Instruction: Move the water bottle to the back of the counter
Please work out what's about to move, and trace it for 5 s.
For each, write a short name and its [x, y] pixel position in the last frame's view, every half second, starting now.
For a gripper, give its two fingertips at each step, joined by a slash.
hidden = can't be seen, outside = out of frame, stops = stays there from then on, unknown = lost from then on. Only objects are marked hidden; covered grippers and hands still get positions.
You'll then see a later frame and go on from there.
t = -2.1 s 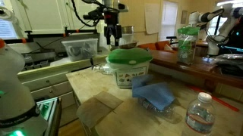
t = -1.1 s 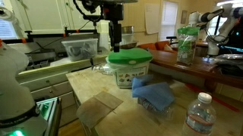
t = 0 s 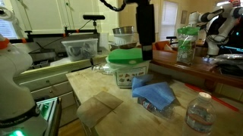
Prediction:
gripper: [148, 60]/[146, 48] [191, 74]/[179, 59] [208, 93]/[193, 73] [205, 90]/[191, 72] [205, 97]/[191, 78] [207, 105]/[195, 85] [208, 103]/[197, 87] [210, 104]/[200, 90] [208, 105]/[201, 95] [210, 102]/[205, 93] [211, 103]/[204, 92]

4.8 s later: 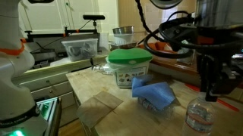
clear water bottle with white cap: [200, 119] [200, 119] [199, 118] [198, 115] [195, 114] [193, 115] [192, 116] [189, 116] [184, 115] [180, 114] [178, 113]
gripper: [211, 101]/[205, 93] [210, 101]/[205, 94] [210, 100]/[205, 93] [209, 94]/[204, 88] [206, 94]/[201, 88] [203, 96]/[196, 90] [202, 94]/[192, 89] [201, 94]/[189, 91] [191, 93]/[180, 91] [187, 91]/[176, 89] [187, 89]/[177, 87]

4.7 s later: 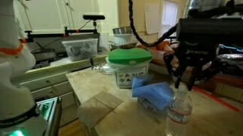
clear water bottle with white cap: [179, 113] [177, 112] [175, 112] [175, 112] [175, 112] [175, 112] [175, 112] [175, 112] [175, 112] [175, 112] [188, 99]
gripper: [187, 90]/[177, 88] [188, 86]/[177, 83] [202, 71]/[191, 68] [198, 70]/[185, 65] [180, 52]/[169, 45] [174, 71]/[171, 60] [182, 90]/[179, 76] [180, 97]/[179, 86] [180, 97]/[178, 88] [178, 96]/[178, 90] [189, 87]/[186, 82]

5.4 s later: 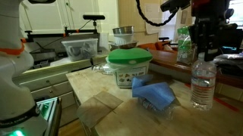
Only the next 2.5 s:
clear water bottle with white cap: [203, 83] [197, 69] [201, 77] [199, 80] [196, 84] [195, 85]
gripper: [209, 61]/[202, 58] [204, 49]/[196, 48] [209, 60]/[201, 58] [210, 65]/[203, 63] [203, 70]/[197, 67] [208, 67]/[195, 63]

